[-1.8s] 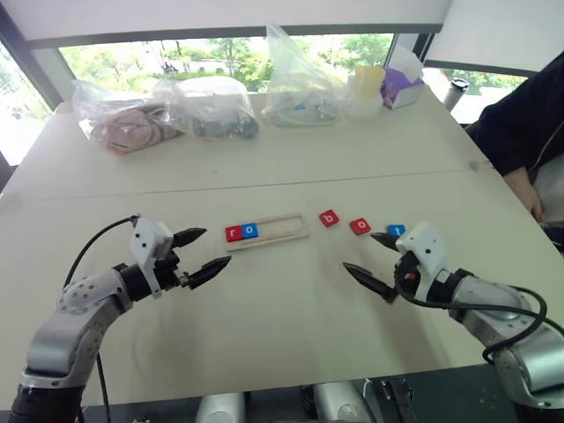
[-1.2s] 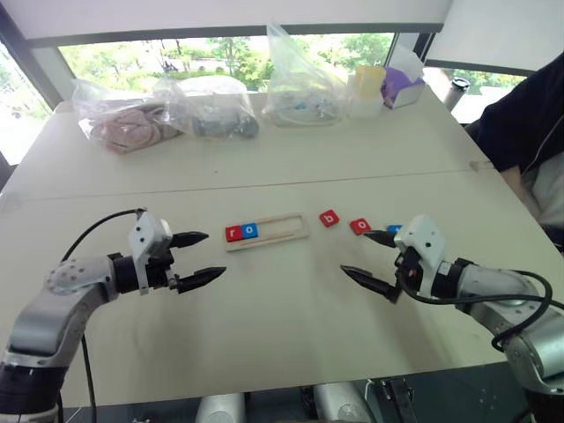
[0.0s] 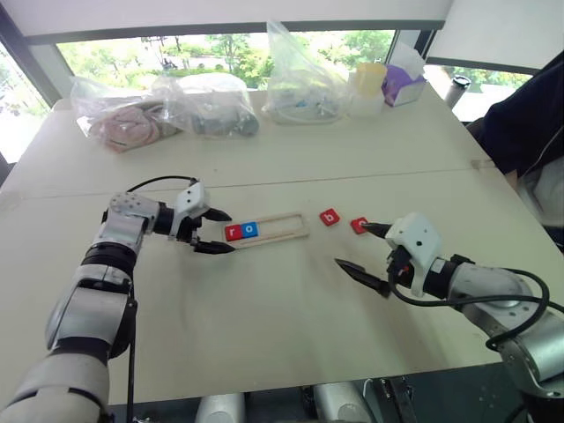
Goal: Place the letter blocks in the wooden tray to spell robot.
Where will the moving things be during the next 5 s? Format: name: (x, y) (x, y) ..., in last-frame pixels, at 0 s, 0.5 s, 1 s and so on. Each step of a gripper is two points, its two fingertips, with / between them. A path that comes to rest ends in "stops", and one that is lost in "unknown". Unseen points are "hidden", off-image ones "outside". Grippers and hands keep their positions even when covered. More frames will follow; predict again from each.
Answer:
wooden tray: (266, 231) (266, 230) (267, 231) (277, 246) (290, 263) (300, 274) (304, 279) (298, 280) stops
red letter r block: (234, 233) (234, 232) (235, 233) (245, 246) (256, 263) (266, 273) (271, 278) (264, 279) (254, 280) stops
blue letter o block: (249, 230) (250, 229) (251, 231) (261, 244) (274, 261) (284, 272) (289, 277) (282, 278) (272, 278) stops
red letter b block: (330, 217) (330, 217) (329, 219) (329, 220) (330, 220) (331, 220) (331, 221) (323, 220) (313, 219) (316, 219) (318, 221)
red letter o block: (360, 226) (360, 226) (359, 227) (359, 228) (360, 229) (361, 229) (361, 229) (354, 228) (344, 226) hidden hidden
left gripper: (232, 219)/(235, 249) (235, 221)/(238, 253) (235, 223)/(240, 255) (244, 235)/(248, 267) (256, 250)/(258, 283) (265, 260)/(267, 294) (270, 261)/(272, 299) (244, 261)/(249, 298) (210, 259)/(218, 296) (227, 233)/(238, 266) (236, 233)/(248, 268)
right gripper: (360, 226)/(334, 258) (355, 230)/(330, 264) (354, 229)/(330, 262) (353, 228)/(328, 262) (351, 228)/(327, 262) (348, 229)/(325, 263) (345, 231)/(324, 268) (336, 223)/(314, 251) (325, 213)/(301, 230) (308, 212)/(293, 227) (315, 214)/(307, 223)

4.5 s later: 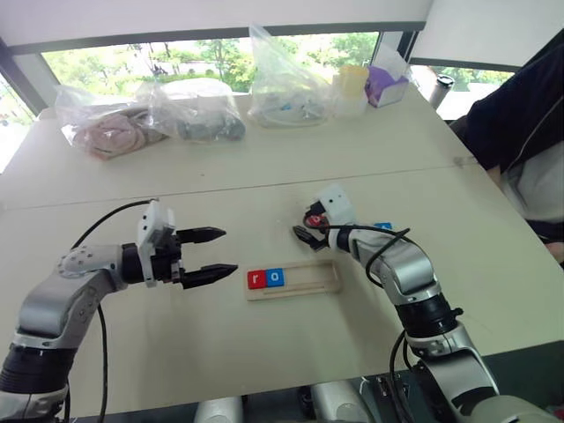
red letter b block: (316, 219) (318, 221) (354, 247) (383, 269) (385, 269) (386, 269) (373, 266) (334, 266) (305, 272) (299, 274) (297, 274)
left gripper: (227, 233)/(238, 266) (236, 233)/(248, 268) (252, 240)/(261, 279) (265, 247)/(271, 287) (261, 248)/(267, 288) (256, 249)/(263, 289) (258, 247)/(265, 288) (255, 249)/(262, 290) (253, 250)/(261, 293) (254, 255)/(263, 299) (256, 260)/(263, 305)
right gripper: (308, 212)/(293, 227) (315, 214)/(307, 223) (350, 239)/(340, 245) (383, 254)/(364, 262) (386, 253)/(374, 276) (389, 252)/(384, 290) (374, 254)/(371, 280) (333, 256)/(333, 277) (304, 261)/(305, 282) (297, 263)/(299, 284) (295, 261)/(298, 285)

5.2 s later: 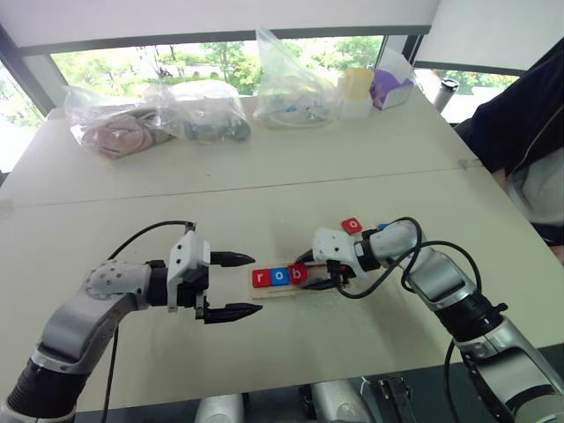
red letter o block: (352, 226) hidden hidden hidden (351, 226) (351, 226) (348, 227) (368, 234) (382, 266) stops
left gripper: (256, 261)/(263, 307) (252, 262)/(259, 307) (252, 262)/(260, 307) (255, 257)/(263, 301) (258, 258)/(267, 301) (262, 261)/(270, 305) (263, 259)/(271, 302) (271, 253)/(281, 296) (272, 257)/(280, 302) (269, 262)/(275, 307) (272, 257)/(280, 302)
right gripper: (294, 260)/(299, 286) (293, 226)/(294, 267) (302, 211)/(296, 247) (298, 225)/(294, 263) (351, 187)/(324, 212) (357, 213)/(336, 226) (348, 218)/(337, 228) (363, 226)/(353, 234) (377, 257)/(368, 265) (378, 261)/(359, 268) (378, 260)/(366, 273)

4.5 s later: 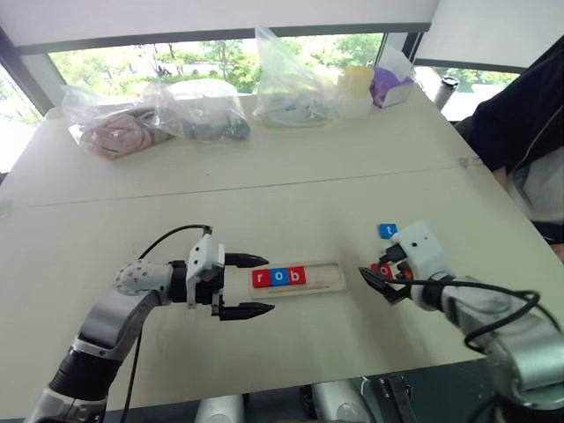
red letter o block: (382, 271) (381, 270) (380, 269) (362, 267) (336, 271) (319, 273) stops
blue letter t block: (388, 231) (388, 231) (389, 231) (389, 231) (391, 231) (394, 233) (394, 233) hidden (396, 234) (394, 241) (388, 258)
left gripper: (269, 262)/(275, 307) (272, 257)/(280, 302) (275, 253)/(284, 296) (276, 253)/(285, 297) (274, 258)/(282, 302) (272, 262)/(280, 308) (271, 263)/(279, 308) (271, 262)/(279, 306) (277, 254)/(285, 298) stops
right gripper: (378, 261)/(359, 268) (378, 260)/(366, 273) (378, 260)/(373, 277) (361, 257)/(360, 277) (333, 260)/(335, 281) (316, 263)/(317, 285) (316, 256)/(319, 294) (320, 223)/(321, 263) (398, 208)/(377, 218) (393, 229)/(378, 240) (387, 248)/(376, 258)

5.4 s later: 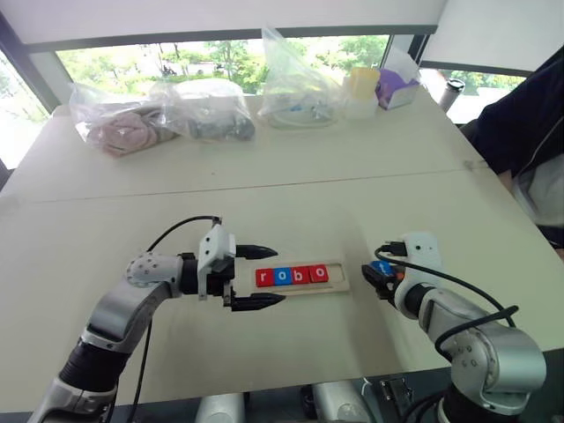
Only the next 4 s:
blue letter t block: (381, 269) (384, 270) (383, 269) (373, 264) (351, 268) (342, 272) (338, 272) stops
right gripper: (379, 251)/(361, 266) (395, 236)/(383, 276) (385, 246)/(381, 281) (376, 253)/(372, 275) (352, 257)/(351, 278) (343, 261)/(344, 282) (338, 262)/(340, 283) (334, 258)/(337, 288) (332, 252)/(337, 293)

